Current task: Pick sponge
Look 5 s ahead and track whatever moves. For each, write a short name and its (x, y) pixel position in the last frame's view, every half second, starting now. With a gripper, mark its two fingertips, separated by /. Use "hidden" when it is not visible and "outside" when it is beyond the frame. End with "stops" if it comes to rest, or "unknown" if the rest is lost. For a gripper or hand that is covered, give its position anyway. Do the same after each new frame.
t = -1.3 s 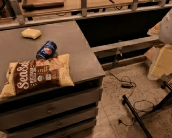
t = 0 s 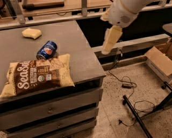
robot gripper with yellow fingers: (105, 53)/(105, 44) (96, 50)/(96, 41) (87, 47)/(87, 37) (72, 38)/(74, 30) (58, 30)/(61, 22) (46, 26)/(51, 20) (41, 26)/(46, 20) (38, 28)/(43, 22) (37, 33)/(41, 26) (33, 36)/(37, 29) (29, 39)/(33, 31)

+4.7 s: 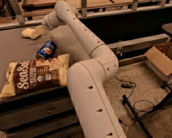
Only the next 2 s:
yellow sponge: (31, 33) (31, 33) (31, 33) (30, 32) (30, 28)
robot gripper with yellow fingers: (31, 37)/(36, 30) (27, 41)/(32, 32) (26, 43)/(30, 33) (28, 39)/(30, 33) (31, 34)/(34, 28)

